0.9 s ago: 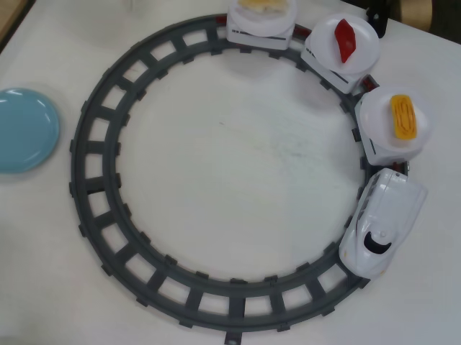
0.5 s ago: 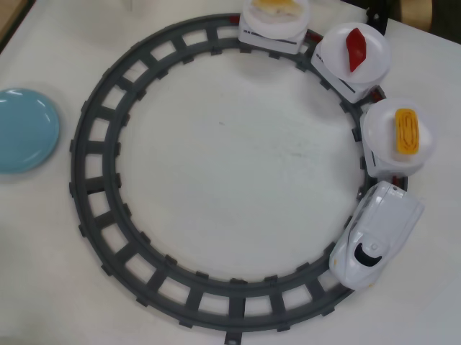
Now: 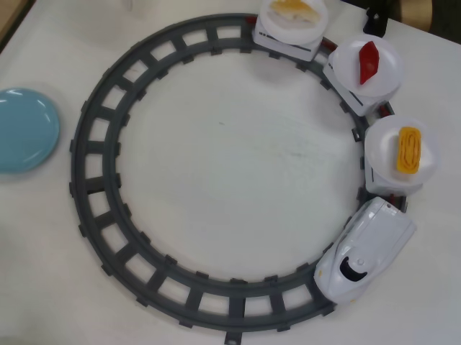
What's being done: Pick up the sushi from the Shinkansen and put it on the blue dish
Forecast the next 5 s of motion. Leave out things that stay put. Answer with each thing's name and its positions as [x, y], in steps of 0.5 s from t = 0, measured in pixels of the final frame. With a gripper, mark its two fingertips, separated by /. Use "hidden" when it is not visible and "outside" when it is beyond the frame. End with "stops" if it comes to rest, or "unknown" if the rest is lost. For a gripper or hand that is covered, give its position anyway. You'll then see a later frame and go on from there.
yellow egg sushi: [408, 150] [408, 169] [403, 187] [397, 205] [392, 223] [382, 239] [369, 255] [355, 268] [339, 279] [320, 290] [304, 265]
red tuna sushi: [369, 62] [379, 76] [386, 92] [393, 107] [399, 123] [402, 141] [402, 159] [400, 178] [397, 196] [390, 213] [381, 229]
orange and white sushi: [295, 10] [311, 18] [326, 27] [340, 36] [354, 46] [366, 58] [377, 72] [387, 89] [395, 106] [401, 123] [404, 140]
white toy Shinkansen train with plates: [360, 142] [362, 155] [361, 166] [360, 176] [358, 186] [356, 198] [350, 210] [341, 220] [331, 230] [319, 238] [307, 245]
white robot gripper: outside outside outside outside [170, 73]/[190, 129] [299, 154]/[318, 212] [358, 233]/[388, 290] [346, 250]/[367, 302] [329, 260]/[346, 308] [312, 276]/[322, 308] [297, 254]/[304, 278]

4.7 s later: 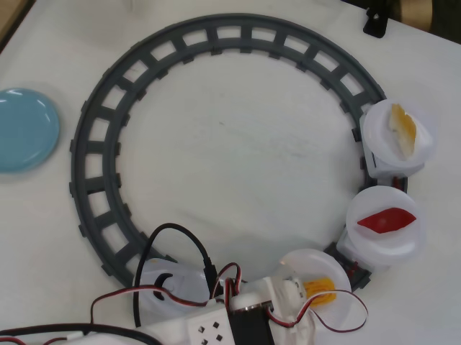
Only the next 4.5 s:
yellow egg sushi: [312, 294] [299, 245] [248, 177] [74, 74] [18, 142] hidden [1, 125] [2, 115] [1, 110] [1, 109]
red tuna sushi: [387, 220] [376, 236] [365, 251] [351, 265] [334, 276] [317, 285] [297, 293] [276, 298] [255, 300] [242, 301]
orange and white sushi: [403, 130] [404, 147] [405, 165] [403, 183] [398, 201] [391, 218] [380, 235] [368, 251] [354, 264] [345, 272]
white toy Shinkansen train with plates: [315, 241] [302, 248] [290, 254] [276, 258] [261, 260] [245, 260] [229, 259] [214, 256] [200, 252] [191, 249]
white robot gripper: [306, 283]/[313, 307] [290, 235]/[298, 259] [236, 167]/[245, 191] [57, 66]/[66, 90] [2, 132]/[11, 156] outside outside outside outside outside

